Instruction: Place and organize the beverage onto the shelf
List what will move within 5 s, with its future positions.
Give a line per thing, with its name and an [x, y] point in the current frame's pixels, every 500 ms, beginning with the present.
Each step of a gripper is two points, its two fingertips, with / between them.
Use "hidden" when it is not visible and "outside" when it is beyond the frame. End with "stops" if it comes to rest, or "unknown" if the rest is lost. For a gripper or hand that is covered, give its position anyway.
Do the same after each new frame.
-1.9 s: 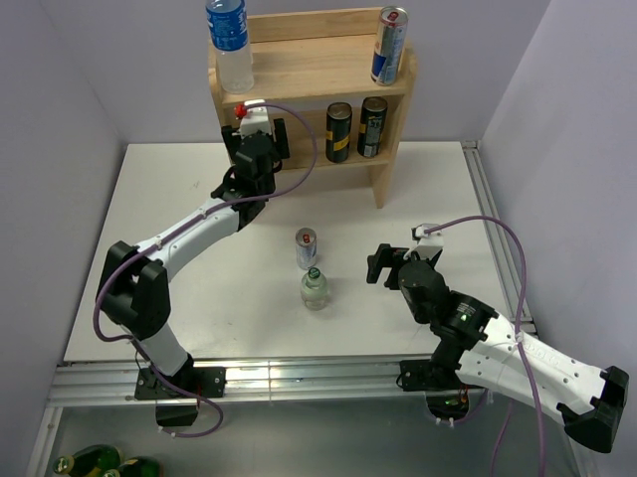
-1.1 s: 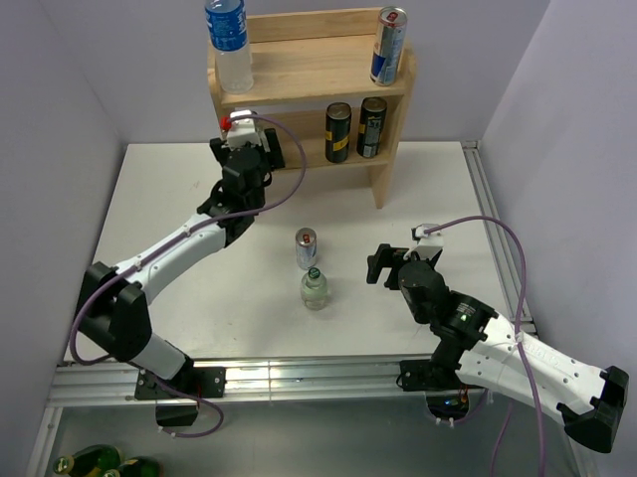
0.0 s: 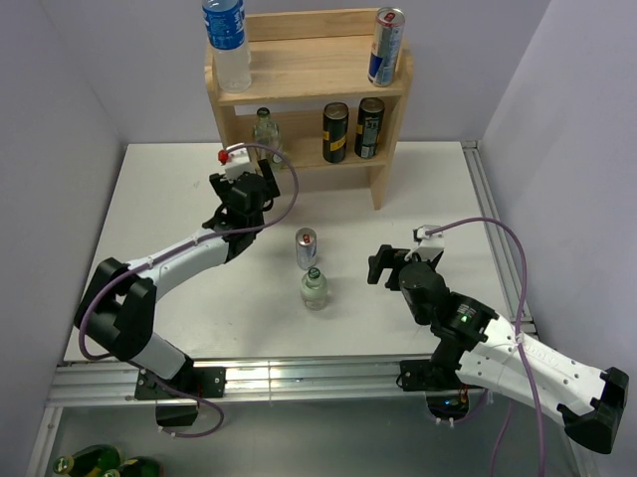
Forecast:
robot's left gripper: [234, 184]/[265, 175] [230, 186]/[262, 176] [242, 228]/[275, 222] [277, 283]/[310, 289] [294, 292]/[326, 300] [307, 288]/[337, 296] [310, 279]/[335, 284] [298, 278]/[323, 285] [274, 217]/[303, 219] [275, 164]/[304, 164] [283, 158]/[310, 161]

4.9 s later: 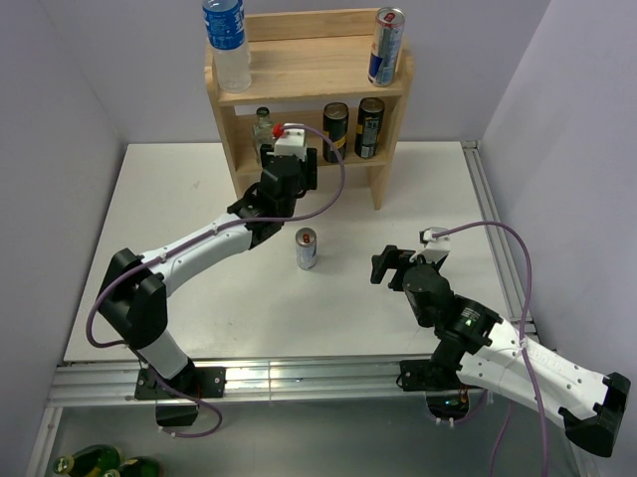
clear glass bottle: [266, 139] [265, 138] [254, 136] [252, 134] stops
robot's left gripper: [282, 160]/[309, 162] [282, 156]/[309, 159] [273, 150]/[300, 151] [272, 142]/[299, 143] [273, 140]/[299, 141] [269, 137]/[303, 137] [270, 137]/[304, 137] [268, 144]/[303, 144] [267, 194]/[303, 196] [264, 253]/[296, 257] [257, 250]/[290, 250]
robot's right gripper: [374, 257]/[408, 259] [373, 257]/[407, 260] [373, 257]/[407, 260] [373, 257]/[407, 260] [373, 257]/[407, 260] [373, 257]/[407, 260] [373, 257]/[407, 260] [373, 257]/[407, 260] [374, 256]/[408, 259] [374, 257]/[407, 260] [335, 263]/[366, 260]

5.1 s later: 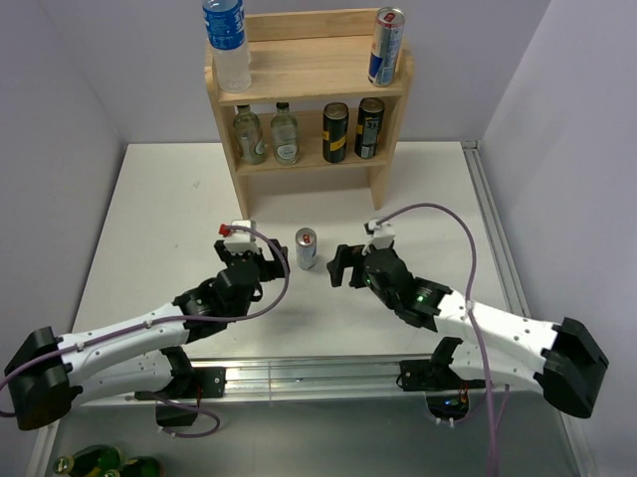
silver and blue can: [307, 248] [307, 248] [307, 248] [309, 243] [330, 161] [347, 88] [357, 62] [356, 61] [353, 62] [350, 59] [341, 53]
robot's left gripper: [252, 248]/[285, 247] [237, 247]/[272, 244] [236, 249]/[270, 246] stops
robot's right gripper: [328, 264]/[359, 259] [291, 257]/[322, 249] [289, 255]/[320, 249] [294, 244]/[313, 240] [299, 181]/[324, 178] [324, 77]/[355, 76] [341, 54]/[371, 54] [340, 53]/[369, 53] [339, 55]/[368, 56] [335, 49]/[363, 51] [318, 62]/[357, 63]

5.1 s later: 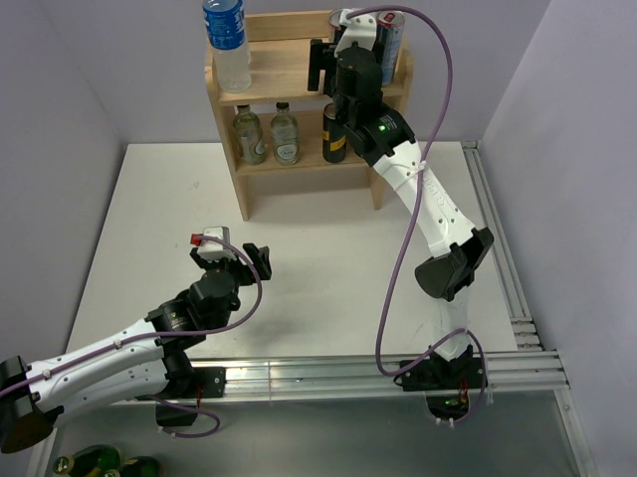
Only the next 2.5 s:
robot's left gripper: [232, 250]/[266, 247] [232, 249]/[266, 247] [232, 249]/[266, 247] [232, 249]/[266, 247] [231, 248]/[265, 246] [208, 224]/[240, 218]
robot's right gripper: [318, 63]/[357, 63] [318, 63]/[357, 64] [319, 72]/[357, 73] [331, 86]/[370, 89] [358, 187]/[397, 188] [419, 214]/[455, 221]

